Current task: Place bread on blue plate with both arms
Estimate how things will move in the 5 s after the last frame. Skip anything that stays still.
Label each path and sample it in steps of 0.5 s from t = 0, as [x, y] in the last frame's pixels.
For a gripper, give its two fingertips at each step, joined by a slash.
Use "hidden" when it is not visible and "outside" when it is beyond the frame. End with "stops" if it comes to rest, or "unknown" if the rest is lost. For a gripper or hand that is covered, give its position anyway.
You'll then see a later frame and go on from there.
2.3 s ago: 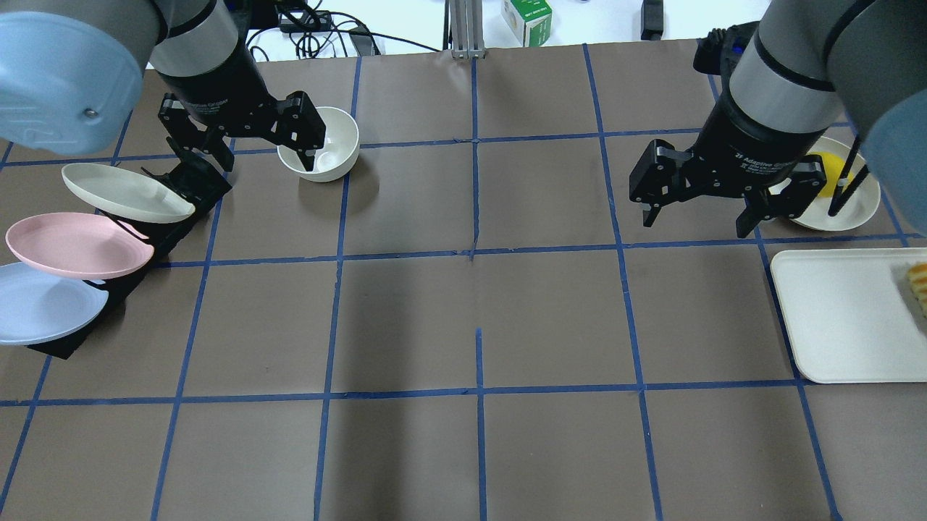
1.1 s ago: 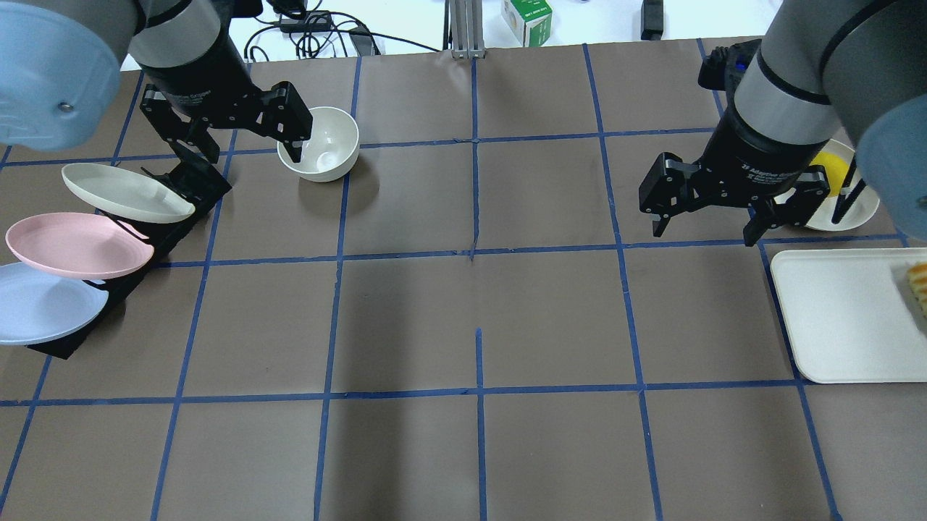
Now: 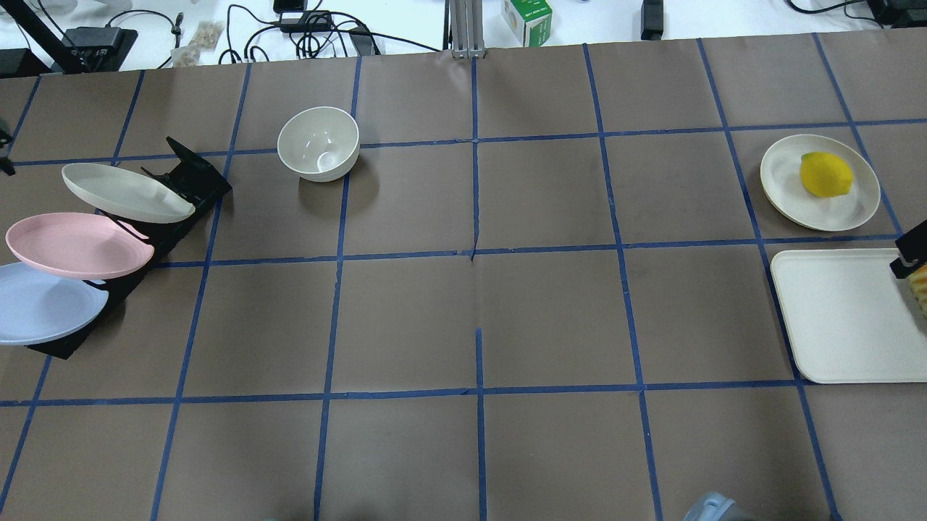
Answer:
blue plate: [36, 304] [36, 304] [36, 304] [36, 304] [34, 305] [28, 306] hidden hidden hidden [67, 210] [245, 175]
striped golden bread: [924, 289] [924, 289] [924, 289] [924, 289] [925, 284] [926, 279] hidden [883, 243] [783, 227] [683, 212] [639, 234]
robot's left gripper: outside/[9, 171] outside outside outside outside outside outside outside outside outside [179, 177]/[179, 177]
robot's right gripper: [903, 267]/outside outside outside outside outside outside outside [885, 232]/[894, 231] [759, 197]/[768, 198] [679, 205]/[687, 206] [639, 223]/[648, 225]

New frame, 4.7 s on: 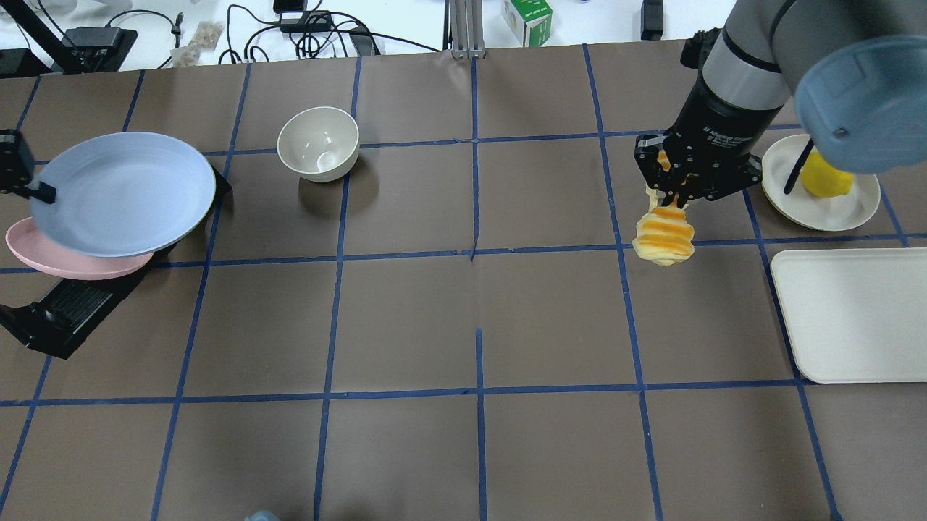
blue plate: [123, 194] [299, 176] [428, 216] [472, 253] [481, 265] stops
striped golden bread: [665, 219] [629, 242] [613, 265] [606, 269] [605, 269] [587, 265] [545, 252] [498, 263] [479, 282] [474, 281] [474, 275]
robot's left gripper: [44, 199]/[44, 199] [246, 180]/[246, 180] [371, 225]/[371, 225] [420, 260]/[420, 260] [427, 265]/[431, 263] [406, 243]/[438, 232] [358, 193]/[409, 176] [273, 187]/[342, 173] [227, 199]/[307, 188] [216, 195]/[298, 184] [199, 192]/[283, 183]
robot's right gripper: [665, 210]/[673, 212] [629, 232]/[637, 234] [616, 249]/[624, 251] [610, 252]/[617, 254] [609, 251]/[616, 252] [594, 249]/[602, 251] [550, 234]/[557, 236] [495, 248]/[501, 249] [478, 269]/[485, 269] [475, 270]/[481, 270] [466, 265]/[483, 265]

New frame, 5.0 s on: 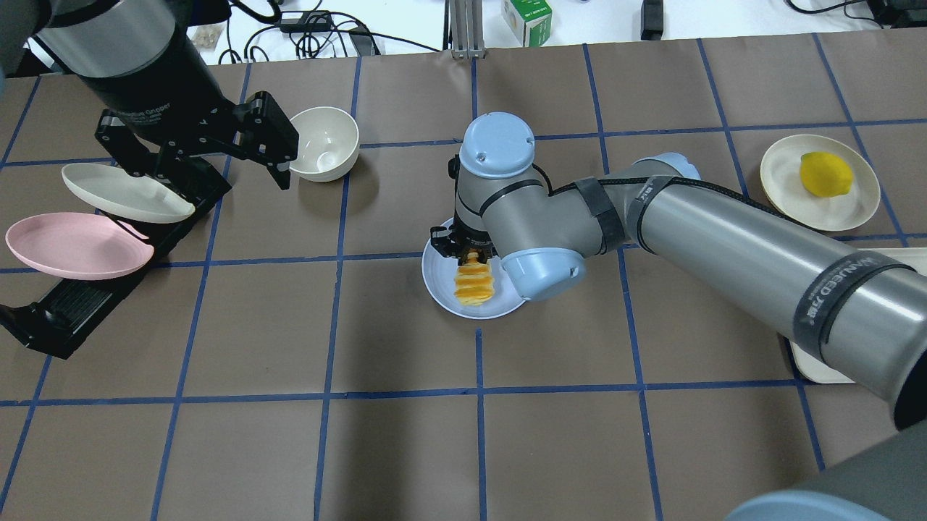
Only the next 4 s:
robot's left gripper: [200, 192]/[284, 183] [191, 191]/[278, 182] [189, 189]/[276, 180] [187, 188]/[273, 179] [188, 190]/[274, 181] [189, 190]/[275, 181] [183, 186]/[270, 176] [178, 180]/[267, 171] [185, 187]/[271, 178]
robot's right gripper: [467, 265]/[482, 265] [451, 258]/[503, 258] [496, 222]/[553, 227] [574, 209]/[644, 221] [634, 196]/[718, 203] [646, 199]/[731, 205] stops

